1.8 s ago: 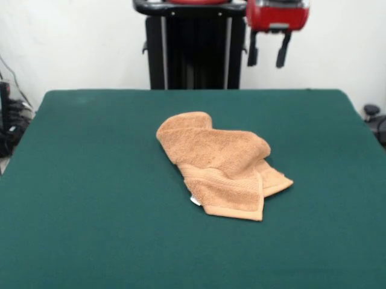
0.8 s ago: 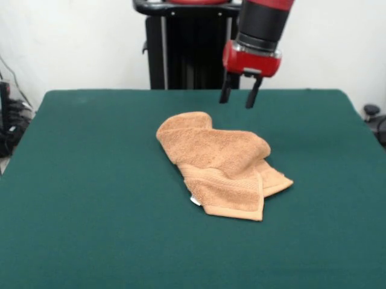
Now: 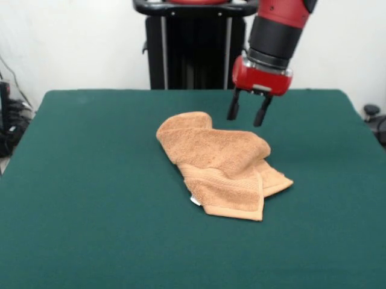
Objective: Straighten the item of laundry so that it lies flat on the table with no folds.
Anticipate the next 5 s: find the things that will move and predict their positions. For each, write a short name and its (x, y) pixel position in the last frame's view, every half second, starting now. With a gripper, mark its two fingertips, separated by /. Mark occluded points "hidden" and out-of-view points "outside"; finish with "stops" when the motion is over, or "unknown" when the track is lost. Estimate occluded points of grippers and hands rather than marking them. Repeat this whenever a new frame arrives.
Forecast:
orange towel: (221, 164) (220, 165) (220, 166) (221, 166) (222, 167) (220, 169) (211, 172) (209, 172) stops
gripper: (255, 127)/(235, 123) (256, 141)/(236, 137) (254, 145)/(235, 141) (258, 147)/(238, 143) (263, 146)/(244, 141) (257, 151)/(237, 145) (237, 162)/(216, 155) (236, 163)/(215, 156) (228, 163)/(218, 160) (218, 163)/(217, 163) (219, 157)/(218, 157)

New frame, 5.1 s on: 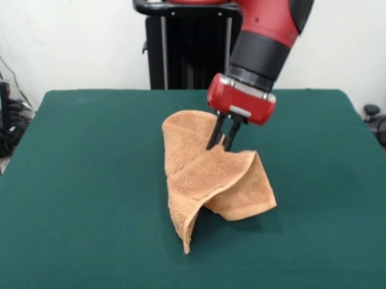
orange towel: (208, 172) (208, 157) (207, 144) (211, 126) (215, 93) (166, 58) (134, 48) (137, 67) (144, 94) (145, 113) (156, 127)
gripper: (218, 153)/(217, 152) (198, 112)/(197, 111) (191, 95)/(189, 95) (212, 72)/(211, 72) (230, 40)/(229, 39) outside outside (129, 15)/(128, 15) (147, 47)/(146, 47) (155, 73)/(154, 72) (170, 90)/(169, 90)

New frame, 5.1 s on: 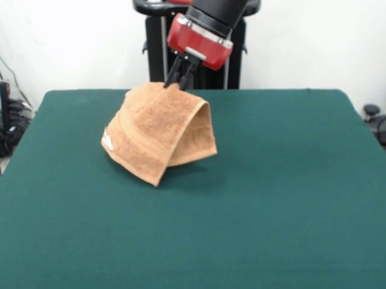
orange towel: (159, 130) (158, 143) (156, 152) (160, 157) (166, 160) (170, 169) stops
gripper: (173, 93)/(172, 92) (178, 117)/(177, 116) (181, 142)/(180, 142) (190, 154)/(189, 154) (197, 159)/(196, 158) (215, 175)/(193, 163) (229, 174)/(206, 161) (210, 149)/(185, 136) (152, 133)/(127, 119) (155, 134)/(131, 121) (160, 138)/(137, 125)

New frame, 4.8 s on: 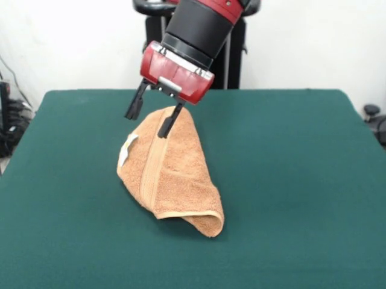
gripper: (158, 135)/(134, 122) (161, 143)/(139, 131) (156, 145)/(134, 133) (138, 142)/(116, 130) (136, 142)/(115, 129) (131, 143)/(110, 131) (134, 150)/(114, 138) (140, 158)/(120, 146) (143, 158)/(124, 147) (143, 157)/(125, 146) (138, 156)/(120, 145)

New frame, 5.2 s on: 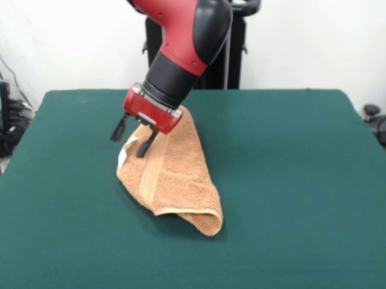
orange towel: (170, 169) (170, 170) (171, 170) (175, 172) (177, 172) (177, 171) (179, 171) (179, 170) (180, 170) (181, 169) (183, 168)
gripper: (136, 156)/(118, 145) (127, 150)/(127, 150) (127, 150)/(127, 150) (147, 148)/(147, 148) (150, 139)/(150, 139) (148, 136)/(148, 136) (165, 134)/(165, 134) (174, 130)/(174, 130) (182, 127)/(182, 127) (191, 124)/(191, 124) (206, 123)/(206, 123)

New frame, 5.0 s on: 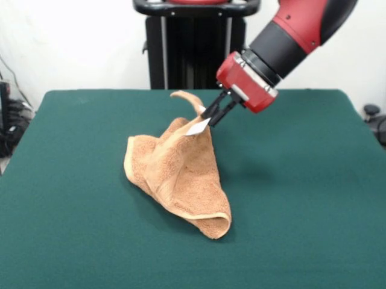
orange towel: (183, 168) (184, 167) (189, 164) (194, 161) (200, 161) (204, 162) (207, 163) (213, 166) (233, 177) (243, 180) (247, 185)
gripper: (206, 123)/(206, 123) (219, 123)/(219, 123) (244, 121)/(244, 121) (262, 119)/(262, 119) (276, 125)/(276, 125) (284, 130)/(284, 130) (289, 135)/(289, 135) (300, 137)/(300, 137) (316, 141)/(316, 141) (323, 143)/(323, 143) (336, 149)/(317, 133)

